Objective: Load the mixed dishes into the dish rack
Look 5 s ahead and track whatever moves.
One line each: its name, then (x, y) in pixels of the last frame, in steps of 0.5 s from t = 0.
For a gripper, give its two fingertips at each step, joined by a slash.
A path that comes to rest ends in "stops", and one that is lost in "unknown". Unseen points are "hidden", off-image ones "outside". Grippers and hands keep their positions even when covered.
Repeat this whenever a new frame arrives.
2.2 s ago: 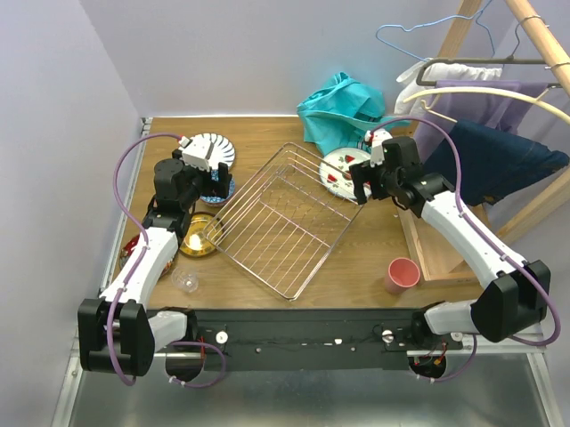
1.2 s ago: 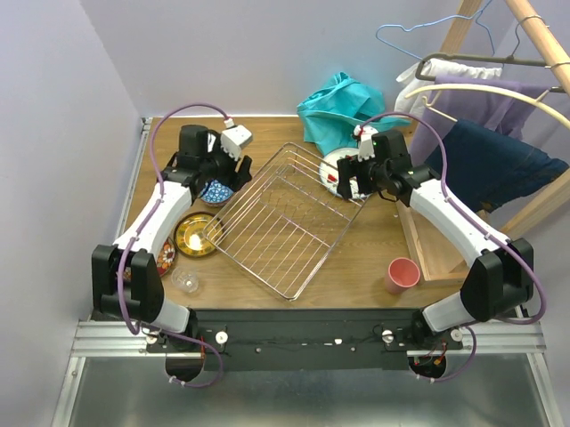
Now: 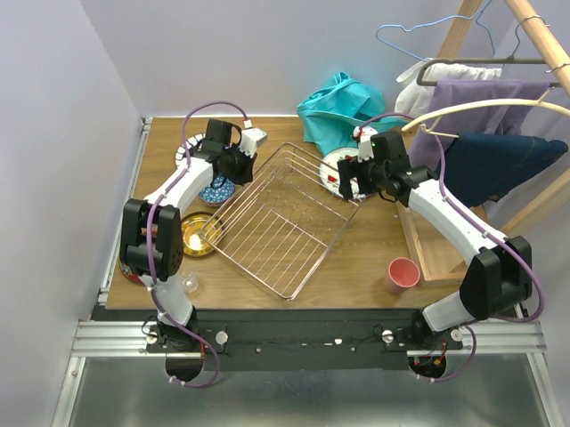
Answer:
wire dish rack: (281, 220) (280, 233) (282, 231) (282, 230) (281, 231) stops
robot's left gripper: (251, 179)/(251, 179) (246, 192)/(246, 192) (246, 193)/(246, 193) (241, 199)/(242, 199) (238, 201)/(241, 201) (236, 193)/(238, 193) (237, 193)/(243, 193) (237, 198)/(237, 198) (237, 197)/(237, 197) (237, 200)/(237, 200) (235, 201)/(235, 201)
robot's right gripper: (340, 190)/(366, 181) (348, 187)/(372, 179) (359, 204)/(366, 202) (351, 197)/(353, 197) (343, 191)/(344, 191) (337, 186)/(338, 186) (333, 188)/(340, 188) (339, 188)/(339, 188) (339, 180)/(339, 180) (334, 184)/(334, 184) (331, 184)/(331, 184)

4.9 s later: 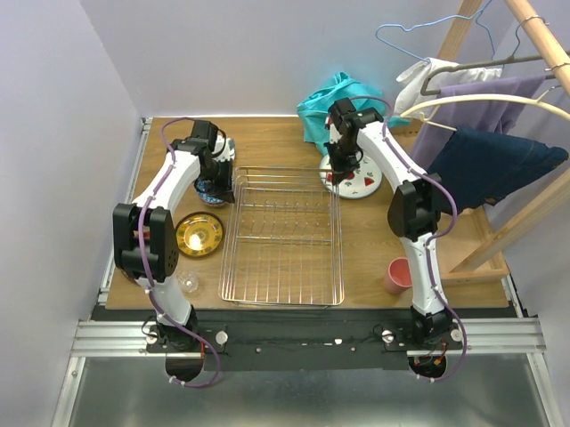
wire dish rack: (283, 235) (282, 236) (280, 241) (280, 244) (282, 244) (286, 238) (288, 231) (291, 225) (284, 218) (279, 212) (274, 210)
robot's left gripper: (235, 200)/(235, 200) (233, 202)/(236, 202) (229, 202)/(246, 200) (226, 210)/(244, 210) (229, 229)/(234, 229) (233, 222)/(233, 222) (236, 219)/(236, 219) (235, 219)/(235, 219) (231, 208)/(231, 208) (226, 184)/(242, 183) (225, 184)/(245, 185)
robot's right gripper: (332, 184)/(332, 184) (330, 184)/(330, 184) (314, 185)/(328, 184) (315, 191)/(331, 191) (334, 215)/(337, 215) (339, 209)/(339, 209) (341, 207)/(341, 207) (331, 184)/(331, 184) (324, 184)/(324, 184) (309, 178)/(324, 176) (306, 179)/(325, 175)

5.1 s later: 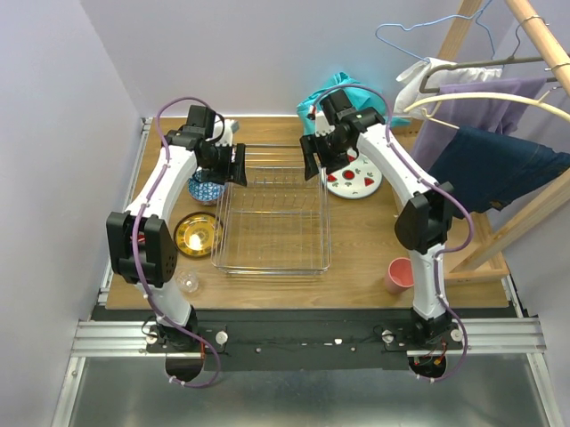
small clear glass: (185, 280) (185, 280) (185, 280) (185, 280) hidden hidden (254, 158) (258, 155) (263, 154) stops
robot's left gripper: (225, 183)/(245, 184) (174, 178)/(191, 189) (181, 255)/(186, 274) (188, 277)/(190, 294) (185, 281)/(185, 281) (171, 206)/(171, 206) (243, 172)/(243, 172) (256, 163)/(256, 163) (264, 170)/(264, 170) (268, 168)/(268, 168) (269, 166)/(268, 180)
robot's right gripper: (306, 178)/(325, 174) (319, 188)/(338, 179) (312, 185)/(329, 176) (311, 185)/(328, 176) (310, 185)/(327, 175) (289, 134)/(306, 133) (277, 117)/(283, 133) (270, 135)/(279, 154) (266, 137)/(273, 155) (267, 141)/(272, 154) (264, 143)/(268, 153)

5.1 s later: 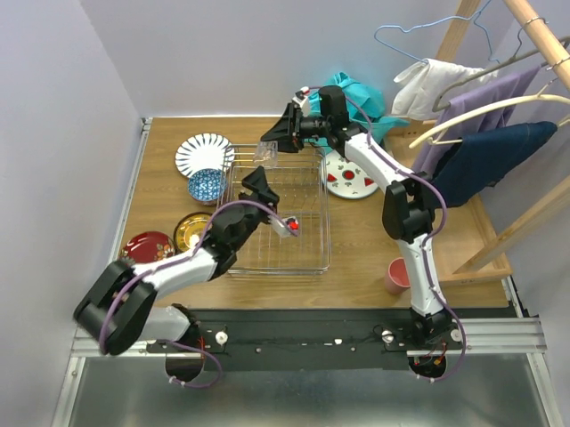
small clear glass: (265, 154) (260, 149) (241, 157) (241, 161) (244, 165) (249, 166) stops
robot's left gripper: (263, 169)/(263, 183) (206, 174)/(222, 192) (163, 166)/(194, 178) (168, 180)/(198, 186) (171, 190)/(200, 195) (170, 191)/(200, 195) (168, 179)/(199, 182) (173, 170)/(203, 174) (181, 173)/(211, 176) (184, 173)/(212, 176) (179, 176)/(208, 178)
robot's right gripper: (263, 141)/(267, 149) (257, 136)/(263, 136) (237, 153)/(245, 146) (238, 149)/(246, 141) (236, 162)/(244, 152) (237, 168)/(249, 155) (246, 153)/(261, 136) (326, 213)/(338, 198) (392, 233)/(397, 215) (394, 256)/(392, 238) (398, 267)/(396, 255)

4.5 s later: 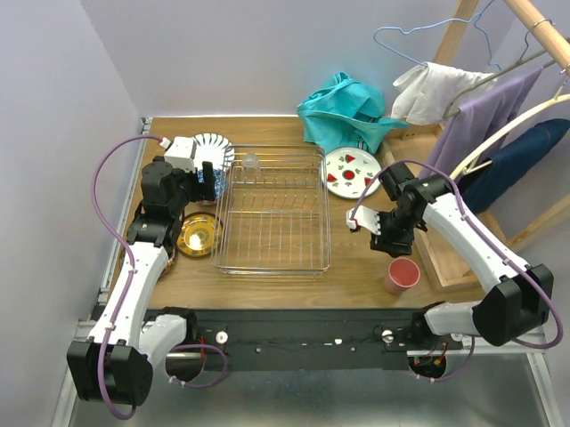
pink cup: (402, 276) (400, 275) (389, 246) (347, 194) (291, 166) (267, 160) (259, 160) (253, 162) (249, 161) (252, 149) (263, 139)
robot's left gripper: (184, 173)/(212, 176) (179, 176)/(208, 178) (190, 175)/(218, 178) (234, 164)/(247, 155) (246, 157)/(252, 137) (247, 161)/(250, 138) (245, 162)/(247, 138) (243, 164)/(245, 141) (240, 160)/(242, 143) (235, 136)/(242, 123) (265, 120)/(281, 122)
robot's right gripper: (394, 256)/(392, 238) (398, 267)/(396, 255) (388, 238)/(388, 238) (366, 174)/(366, 174) (300, 159)/(300, 159) (277, 154)/(277, 154) (271, 158)/(271, 158) (264, 160)/(264, 160) (258, 160)/(259, 158) (275, 189)/(284, 162) (315, 194)/(338, 175)

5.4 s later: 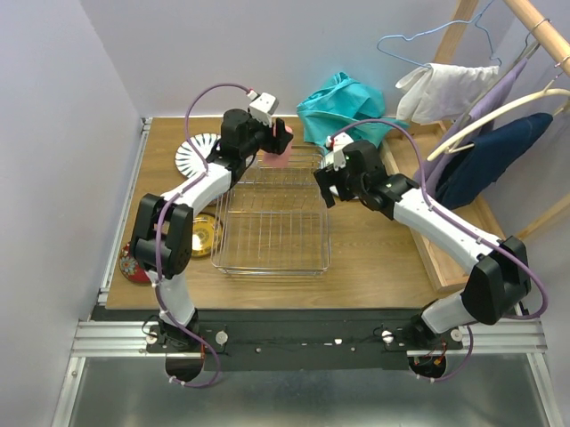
pink cup: (278, 147) (289, 152) (288, 157) (285, 163) (281, 166) stops
robot's left gripper: (276, 127)/(291, 134) (288, 134)/(302, 144) (288, 142)/(302, 151) (282, 145)/(295, 154) (275, 148)/(294, 163) (254, 133)/(278, 149) (195, 142)/(206, 164) (203, 183)/(202, 195) (208, 196)/(207, 206) (208, 201)/(208, 204) (208, 200)/(208, 200)
robot's right gripper: (325, 192)/(350, 178) (329, 193)/(354, 180) (329, 199)/(353, 186) (329, 199)/(354, 186) (329, 199)/(353, 186) (329, 196)/(354, 182) (319, 191)/(341, 176) (317, 195)/(340, 181) stops

